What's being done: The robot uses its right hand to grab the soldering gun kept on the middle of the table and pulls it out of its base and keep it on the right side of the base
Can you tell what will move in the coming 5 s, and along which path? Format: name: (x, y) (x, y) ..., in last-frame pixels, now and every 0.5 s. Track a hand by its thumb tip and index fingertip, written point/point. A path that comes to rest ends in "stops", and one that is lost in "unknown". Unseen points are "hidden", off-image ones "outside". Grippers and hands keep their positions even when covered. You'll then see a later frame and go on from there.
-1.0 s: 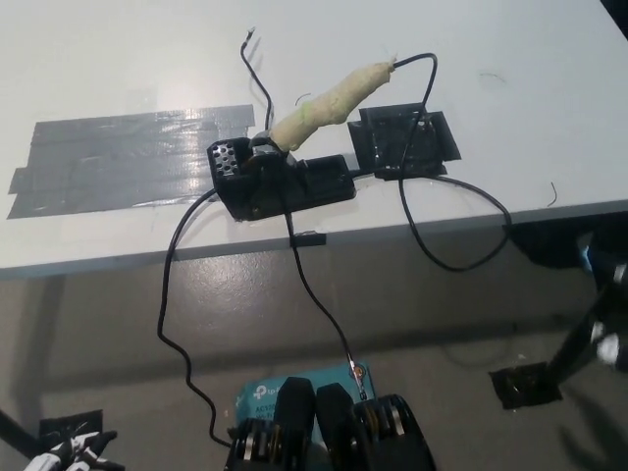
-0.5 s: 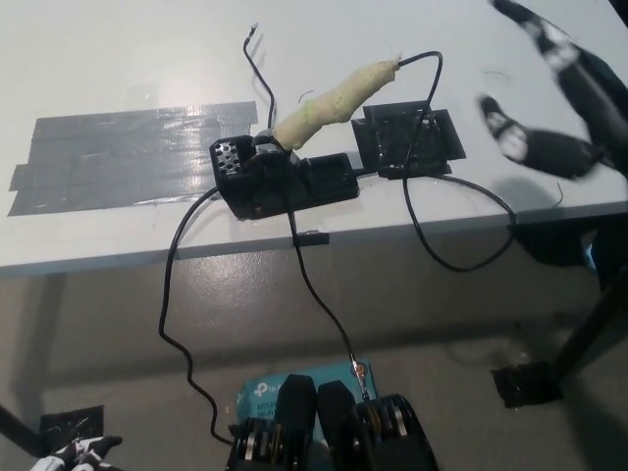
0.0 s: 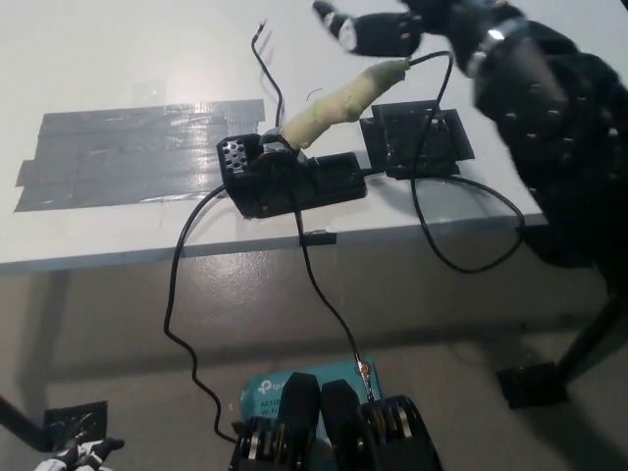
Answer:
soldering iron with yellow taped handle: (339, 104) (339, 104) (343, 106) (344, 106) (348, 106) (353, 110) (362, 103) (404, 63) (439, 62) (463, 107) (473, 153)
right robot hand: (317, 5)/(329, 0) (305, 131)/(259, 68) (334, 170)/(283, 112) (355, 145)/(305, 102) (368, 123)/(324, 84) (376, 116)/(335, 74) (385, 112)/(357, 93) (431, 76)/(408, 58) (464, 78)/(443, 54) (484, 123)/(467, 96) (488, 184)/(469, 126)
left robot hand: (123, 444)/(126, 469) (129, 456)/(128, 469) (143, 458)/(137, 469) (151, 457)/(144, 469) (155, 459)/(148, 469) (159, 462)/(151, 469) stops

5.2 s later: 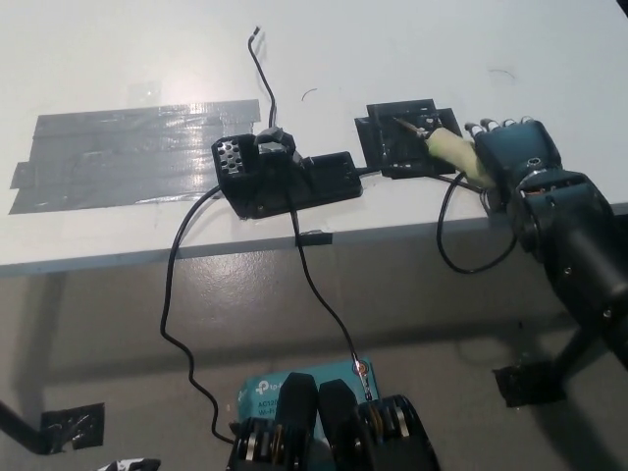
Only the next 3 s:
right robot hand: (488, 204)/(466, 127) (475, 214)/(460, 129) (505, 211)/(496, 111) (562, 320)/(579, 235) (587, 407)/(609, 350) (575, 411)/(587, 361) (573, 406)/(587, 363)

